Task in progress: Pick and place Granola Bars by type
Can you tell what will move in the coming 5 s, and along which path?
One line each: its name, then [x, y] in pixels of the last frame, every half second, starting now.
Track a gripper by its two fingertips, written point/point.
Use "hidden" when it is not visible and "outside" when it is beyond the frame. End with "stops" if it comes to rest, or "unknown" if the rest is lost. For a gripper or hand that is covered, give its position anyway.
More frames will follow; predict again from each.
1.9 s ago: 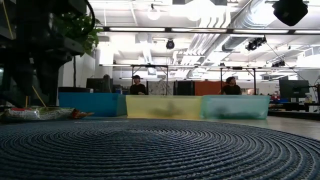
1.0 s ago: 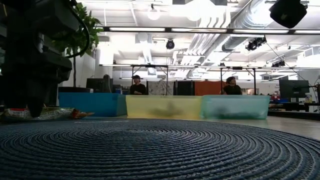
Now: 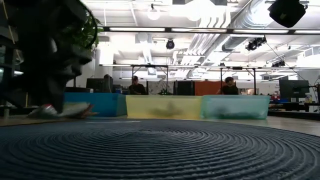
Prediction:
silver, green and red granola bar: [61, 111] [127, 46] [171, 51] [162, 87] [161, 107] stops
robot's left gripper: [54, 113]/[59, 110] [125, 51]/[128, 47] [170, 45]/[172, 42] [161, 81]/[165, 81] [155, 84]/[163, 84] [152, 69]/[167, 68] [126, 43]/[140, 46] [90, 44]/[105, 43] [69, 81]/[69, 80] [89, 84]/[78, 83] [81, 101]/[65, 103]
robot's right gripper: outside/[269, 9] outside/[269, 8] outside/[265, 9] outside/[264, 9] outside/[264, 9] outside/[264, 9] outside/[265, 9] outside/[264, 5] stops

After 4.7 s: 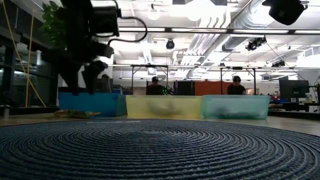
orange and green granola bar: [76, 114] [76, 114] [76, 114] [79, 114] [95, 103] [153, 43] [212, 43] [220, 57] [214, 71] [222, 107] [222, 109]
robot's left gripper: [93, 90]/[79, 90] [79, 104]/[62, 106] [80, 113]/[64, 117] [83, 114]/[78, 116] [94, 106]/[93, 105] [157, 37]/[157, 34] [214, 34]/[216, 31] [229, 57]/[232, 55] [214, 67]/[217, 65] [217, 76]/[223, 72] [221, 65]/[226, 60]
robot's right gripper: outside/[264, 3] outside/[264, 3] outside/[264, 3] outside/[264, 3] outside/[264, 2] outside/[262, 3] outside/[255, 7] outside/[256, 7] outside/[253, 9] stops

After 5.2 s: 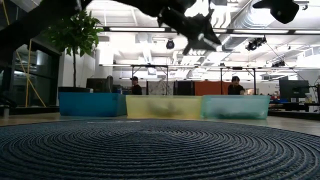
robot's left gripper: [218, 46]/[222, 41] outside outside outside outside [101, 15]/[101, 15] [101, 24]/[101, 24] [102, 25]/[102, 25] [99, 38]/[99, 38] [97, 56]/[97, 56] [98, 56]/[98, 56]
robot's right gripper: outside/[253, 6] outside/[256, 6] outside outside outside [262, 2]/[262, 2] [258, 10]/[258, 10] [251, 20]/[251, 20] [254, 45]/[254, 45] [253, 48]/[253, 48] [250, 50]/[250, 50]

